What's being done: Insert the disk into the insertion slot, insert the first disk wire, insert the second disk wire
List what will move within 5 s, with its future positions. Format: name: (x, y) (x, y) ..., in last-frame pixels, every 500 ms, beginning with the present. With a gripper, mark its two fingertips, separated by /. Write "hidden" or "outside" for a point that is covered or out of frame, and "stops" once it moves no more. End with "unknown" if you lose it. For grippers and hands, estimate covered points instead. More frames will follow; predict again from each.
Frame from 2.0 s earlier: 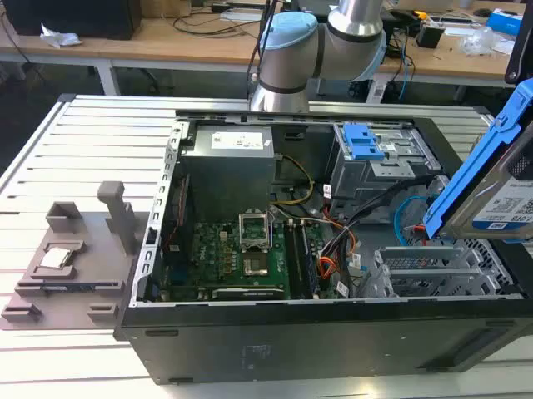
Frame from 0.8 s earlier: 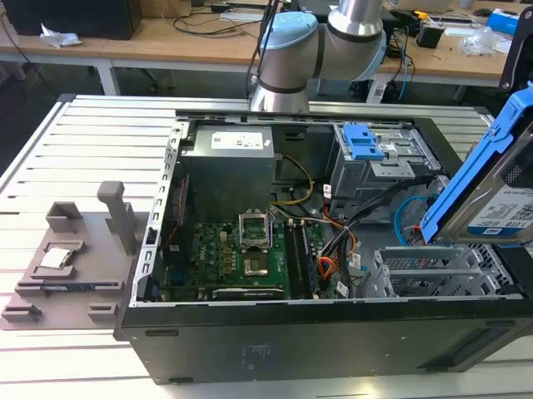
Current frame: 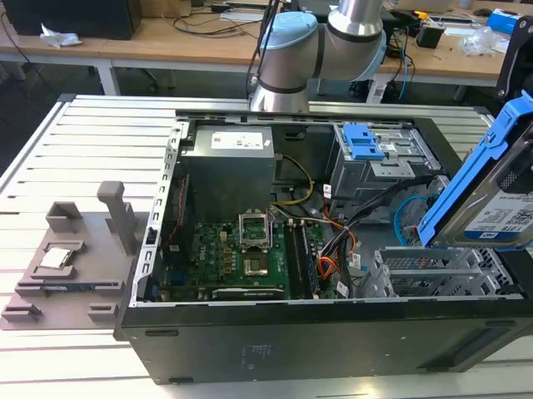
hard disk in blue caddy: (516, 184) (514, 187) (512, 190) (510, 193) (508, 196) (503, 200) (498, 203) (492, 206) (485, 207) (478, 206) (470, 205)
gripper: (492, 161)/(509, 184) (488, 166)/(505, 189) (486, 169)/(503, 192) (484, 173)/(500, 195) (481, 176)/(497, 199) (477, 181)/(492, 204) (472, 187)/(487, 209) (463, 191)/(477, 213) (455, 197)/(468, 219) (447, 196)/(459, 217) (441, 191)/(453, 212)

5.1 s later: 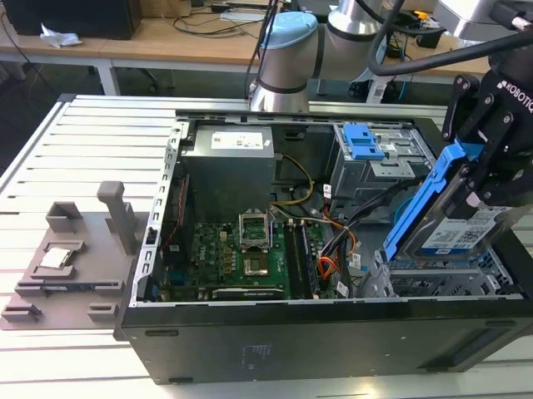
hard disk in blue caddy: (469, 205) (464, 210) (461, 214) (459, 218) (455, 224) (453, 227) (450, 230) (448, 233) (446, 235) (440, 244) (419, 278)
gripper: (441, 191)/(453, 212) (437, 197)/(449, 217) (436, 200)/(448, 220) (433, 205)/(445, 225) (430, 209)/(441, 230) (428, 212)/(439, 233) (426, 216)/(436, 237) (424, 219)/(434, 240) (422, 221)/(432, 242) stops

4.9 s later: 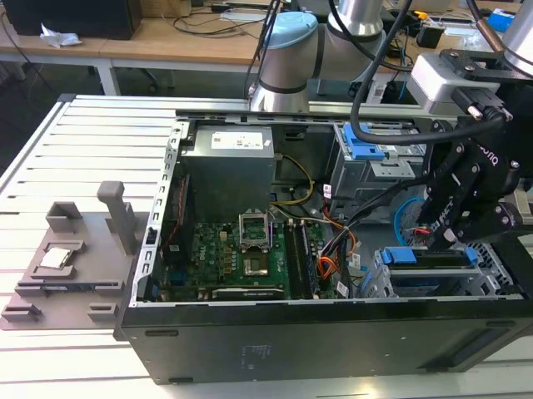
gripper: (421, 218)/(434, 244) (426, 229)/(429, 235) (427, 231)/(427, 232) (430, 231)/(431, 232) (441, 231)/(442, 231) (443, 234)/(444, 234) (443, 237)/(444, 237) (444, 237)/(444, 238) (444, 237)/(444, 238) (444, 236)/(445, 239) (439, 228)/(450, 247)

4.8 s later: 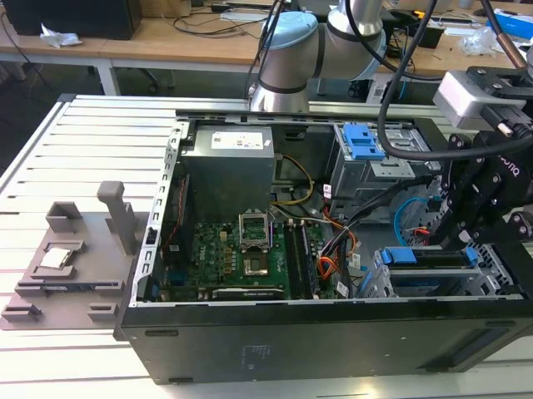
gripper: (441, 232)/(447, 243) (435, 224)/(446, 243) (432, 225)/(442, 244) (431, 227)/(440, 245) (434, 234)/(437, 238) (434, 234)/(437, 238) (439, 234)/(441, 239) (442, 235)/(445, 240) stops

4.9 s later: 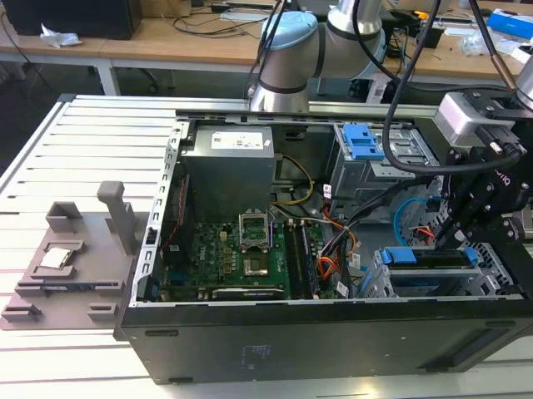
gripper: (442, 237)/(444, 242) (443, 238)/(445, 243) (443, 240)/(446, 244) (445, 241)/(447, 245) (444, 243)/(446, 248) (445, 244)/(447, 249) (443, 242)/(448, 251) (450, 233)/(455, 243) (464, 214)/(465, 217) (469, 209)/(469, 210) (469, 209)/(469, 209)

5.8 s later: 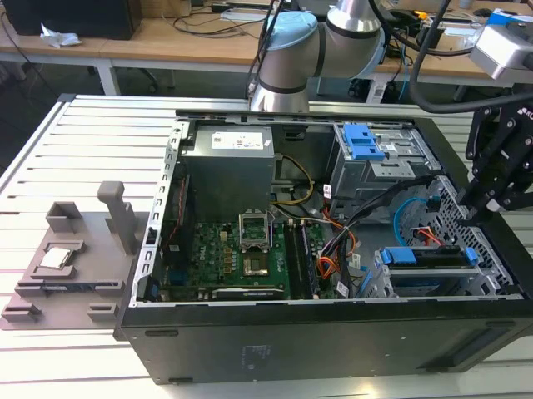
blue SATA data cable: (409, 214) (409, 214) (409, 214) (409, 214) (409, 214) (409, 214) (408, 215) (409, 216) (410, 218) (410, 222) (410, 226)
gripper: (467, 206)/(471, 213) (456, 189)/(464, 203) (439, 185)/(447, 198) (429, 189)/(437, 202) (422, 192)/(430, 205) (419, 195)/(428, 207) (421, 198)/(425, 204) (424, 203)/(427, 207) (431, 220)/(433, 224) (429, 230)/(432, 234) (429, 237)/(431, 241)

